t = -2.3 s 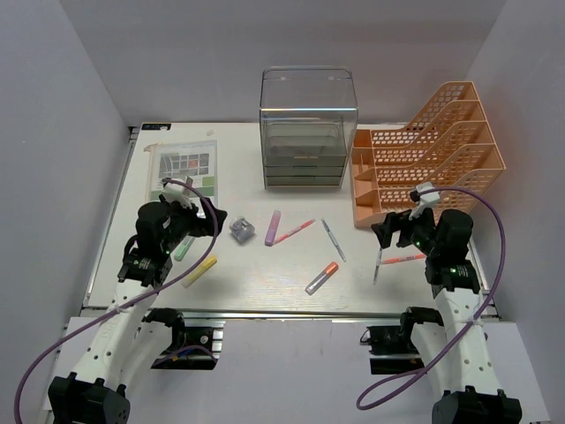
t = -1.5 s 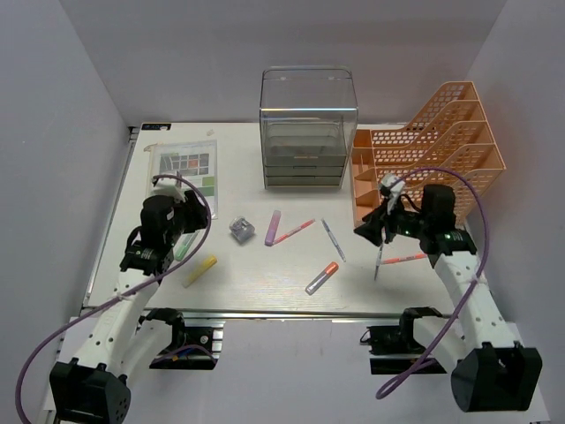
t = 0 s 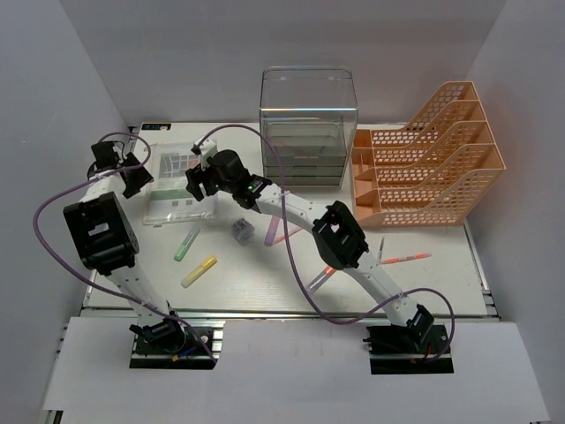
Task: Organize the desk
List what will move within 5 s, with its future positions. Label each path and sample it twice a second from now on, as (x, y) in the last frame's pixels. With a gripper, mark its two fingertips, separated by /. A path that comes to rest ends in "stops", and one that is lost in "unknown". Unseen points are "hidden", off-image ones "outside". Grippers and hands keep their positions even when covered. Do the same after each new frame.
clear document pouch with printed sheet: (182, 182) (182, 182) (182, 182) (182, 182) (183, 181) (184, 180) (185, 180) (185, 182) (179, 177) (173, 171) (168, 158)
robot's left gripper: (140, 189)/(152, 179) (142, 193)/(156, 183) (144, 196)/(158, 187) (147, 194)/(160, 186) (149, 193)/(162, 185) (153, 192)/(163, 186) (160, 191)/(162, 190) (159, 193)/(162, 191) (155, 188)/(157, 185) (144, 167)/(147, 164) (144, 154)/(147, 151)
robot's right gripper: (188, 188)/(204, 175) (196, 195)/(213, 184) (195, 195)/(214, 186) (199, 195)/(219, 186) (199, 199)/(219, 191) (204, 198)/(213, 194) (207, 197)/(213, 195) (200, 198)/(215, 192) (197, 201)/(215, 193) (186, 186)/(205, 174) (197, 152)/(217, 134)

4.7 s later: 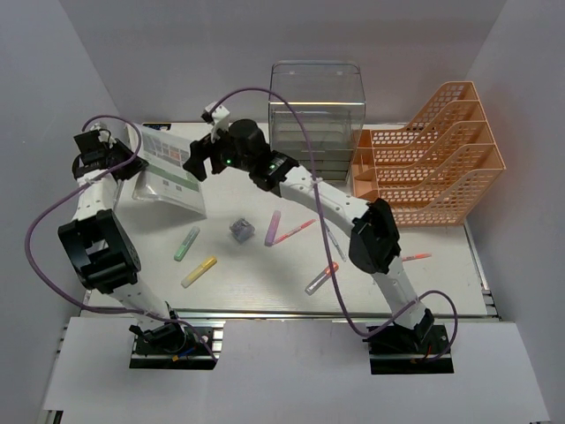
clear document pouch with printed sheet: (169, 169) (167, 148) (175, 130) (195, 114) (205, 117) (207, 128) (209, 132) (212, 135) (222, 134) (244, 132) (271, 138)
robot's left gripper: (144, 164)/(146, 162) (145, 145)/(148, 143) (149, 129)/(151, 128) (162, 118)/(164, 117) (162, 113)/(165, 113) (166, 120)/(168, 120) (166, 122)/(168, 122) (166, 129)/(168, 129) (170, 137)/(171, 137) (174, 150)/(181, 148) (193, 154)/(207, 158)
robot's right gripper: (184, 166)/(204, 150) (219, 141)/(240, 123) (254, 122)/(277, 105) (279, 127)/(296, 113) (272, 149)/(279, 147) (269, 144)/(269, 138) (262, 158)/(262, 153) (248, 158)/(247, 154) (253, 145)/(250, 142) (268, 143)/(268, 143) (305, 154)/(305, 154)

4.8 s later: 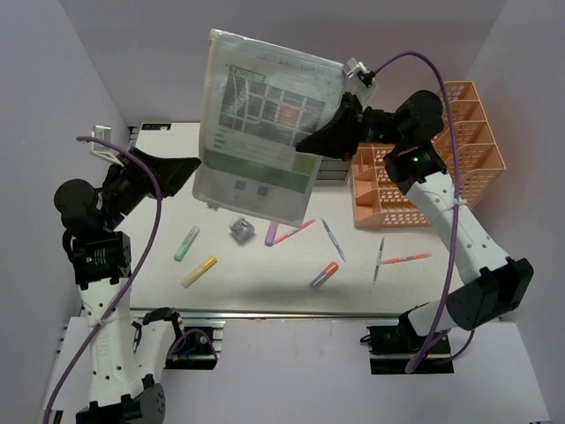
clear document pouch with printed sheet: (267, 127) (276, 151) (274, 161) (271, 157) (270, 151) (284, 132) (363, 141) (403, 145) (412, 148) (428, 141) (432, 148)
robot's left gripper: (185, 160)/(198, 158) (207, 146)/(219, 158) (229, 156)/(234, 170) (244, 160)/(244, 160) (246, 152)/(246, 152) (265, 131)/(265, 131) (351, 140)/(351, 140) (385, 150)/(385, 150) (395, 149)/(395, 149) (408, 146)/(408, 146) (413, 153)/(413, 153)
robot's right gripper: (294, 145)/(294, 145) (312, 165)/(312, 165) (308, 168)/(308, 168) (301, 170)/(301, 170) (308, 169)/(315, 144) (394, 159)/(395, 159) (449, 155)/(449, 155) (477, 163)/(477, 163) (469, 150)/(469, 150) (416, 172)/(416, 172) (398, 192)/(398, 192)

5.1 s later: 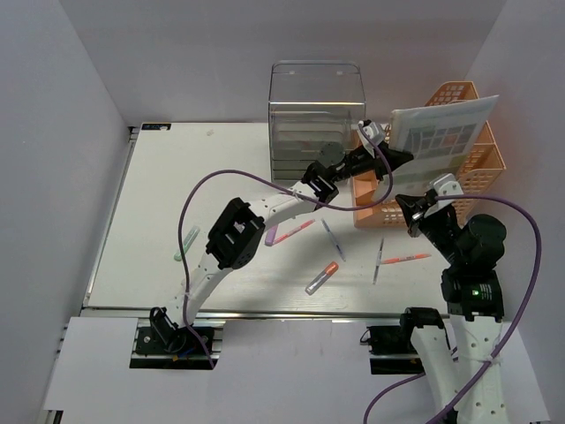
clear document pouch with printed sheet: (433, 149) (435, 141) (434, 146) (437, 154) (439, 169) stops
robot's left gripper: (413, 155)/(413, 155) (416, 149)/(416, 149) (415, 152)/(415, 152) (416, 161)/(416, 161) (412, 163)/(420, 179) (400, 149)/(415, 166) (327, 162)/(327, 162) (218, 221)/(239, 220) (214, 250)/(237, 240) (208, 253)/(230, 241) (205, 253)/(227, 241)
robot's right gripper: (396, 194)/(396, 194) (392, 203)/(392, 203) (390, 205)/(390, 205) (388, 208)/(388, 208) (388, 208)/(388, 208) (382, 217)/(398, 205) (381, 216)/(382, 215) (351, 215)/(359, 208) (318, 192)/(330, 188) (296, 181)/(306, 181) (293, 190)/(306, 182)

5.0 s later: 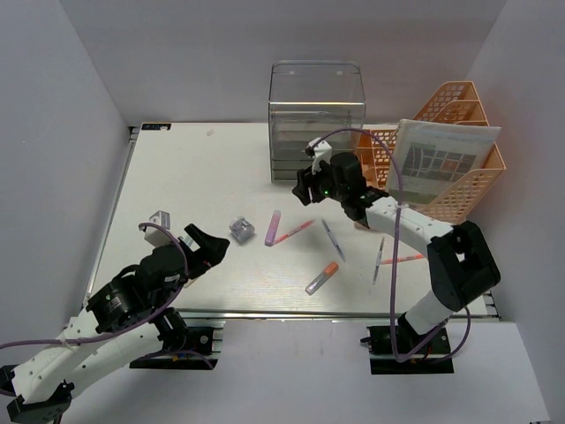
robot's right gripper: (293, 190)/(306, 182) (311, 184)/(316, 179) (328, 205)/(331, 195) (321, 196)/(319, 191) (308, 181)/(307, 176) (310, 170)/(309, 165) (317, 156)/(317, 150) (319, 154)/(320, 148) (319, 146)/(319, 146) (322, 151)/(322, 151) (324, 148)/(324, 148)

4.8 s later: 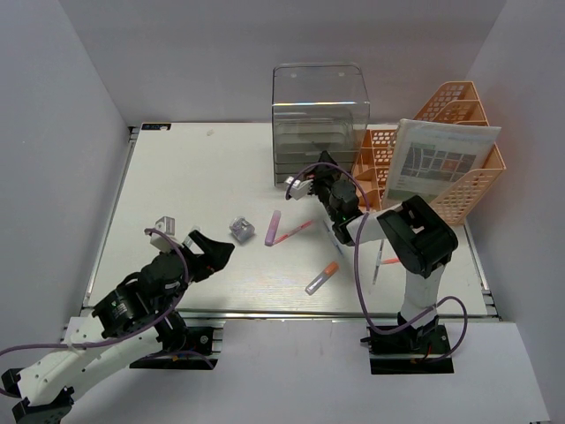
small clear box of clips: (242, 230) (242, 230) (242, 230) (242, 230) (242, 230) hidden (242, 230) (242, 230) (242, 230) hidden (270, 192)
robot's left gripper: (212, 254)/(232, 245) (217, 256)/(238, 246) (227, 257)/(249, 245) (228, 248)/(255, 243) (231, 221)/(259, 231) (231, 217)/(256, 229) (229, 216)/(252, 228) (237, 220)/(252, 228) (237, 223)/(255, 233) (240, 219)/(256, 226) (261, 194)/(277, 195)
robot's right gripper: (324, 151)/(324, 151) (325, 143)/(325, 143) (325, 139)/(325, 139) (325, 130)/(325, 130) (326, 129)/(326, 129) (326, 129)/(326, 129) stops

